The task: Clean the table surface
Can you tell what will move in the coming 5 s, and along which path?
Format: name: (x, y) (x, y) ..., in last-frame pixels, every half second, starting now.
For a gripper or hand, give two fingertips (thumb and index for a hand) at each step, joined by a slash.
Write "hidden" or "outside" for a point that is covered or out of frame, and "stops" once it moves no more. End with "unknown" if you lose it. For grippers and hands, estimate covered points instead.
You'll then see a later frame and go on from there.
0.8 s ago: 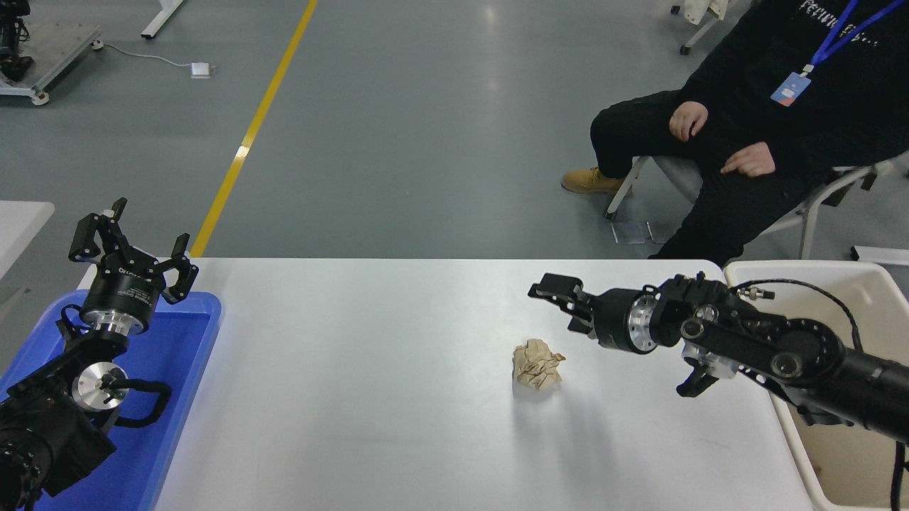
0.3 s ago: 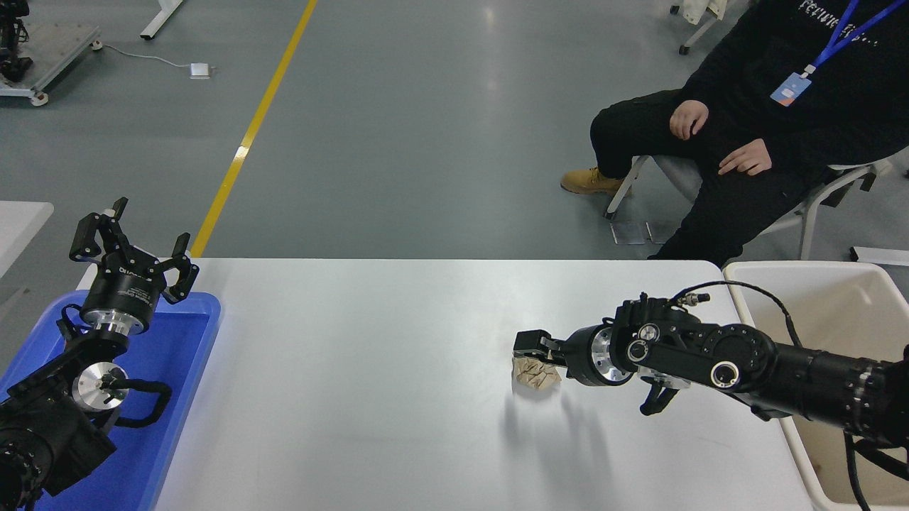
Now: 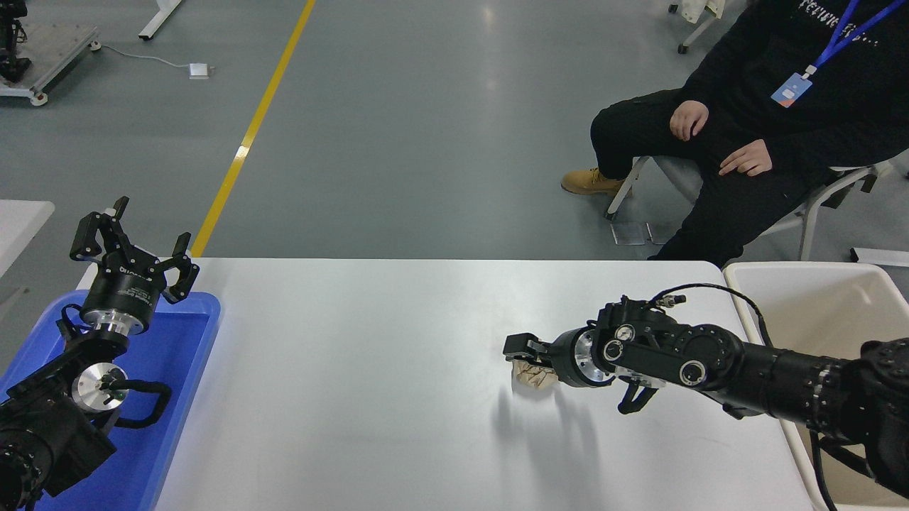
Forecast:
crumpled brown paper ball: (535, 366) (527, 363) (532, 360) (539, 361) (577, 342) (666, 303) (744, 288) (822, 273) (864, 307) (876, 350) (855, 358)
robot's right gripper: (504, 355)/(551, 374) (498, 349)/(545, 369) (518, 360)/(526, 363) (531, 368)/(531, 368) (562, 348)/(562, 348) (654, 305)/(654, 305) (739, 284)/(739, 284) (804, 264)/(804, 264) (869, 298)/(869, 298) (863, 346)/(863, 346) (839, 351)/(839, 351)

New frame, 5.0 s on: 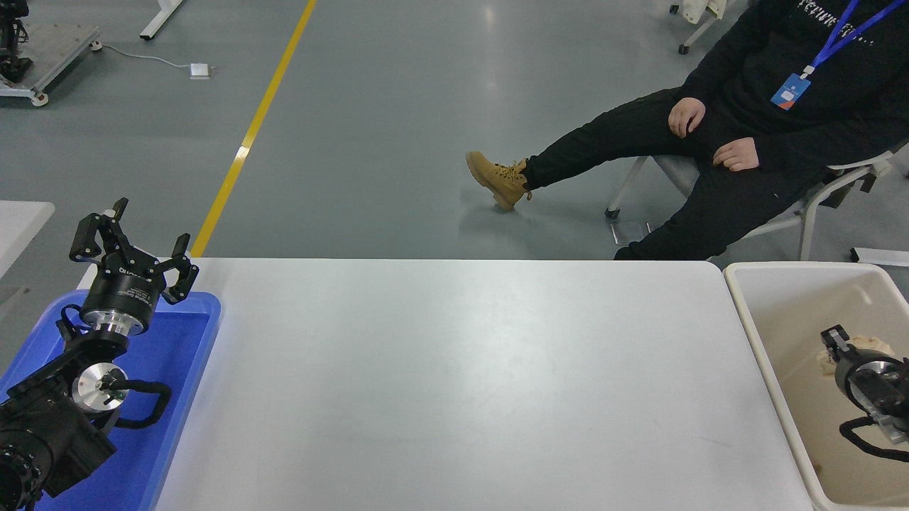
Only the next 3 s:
person's left hand (as seen in image): (689, 129)/(680, 135) (679, 122)/(678, 129) (674, 116)/(676, 126) (650, 101)/(626, 94) (652, 141)/(628, 141) (683, 175)/(663, 183) (759, 178)/(753, 191)
person's right hand (as seen in image): (717, 150)/(712, 162) (713, 153)/(708, 165) (709, 148)/(703, 159) (710, 149)/(705, 162) (721, 171)/(713, 188) (753, 208)/(746, 225) outside
robot's right gripper: (838, 351)/(838, 351) (812, 324)/(843, 373) (807, 317)/(836, 366) (838, 260)/(844, 313) (836, 169)/(803, 223) (771, 173)/(726, 221) (740, 178)/(693, 224)

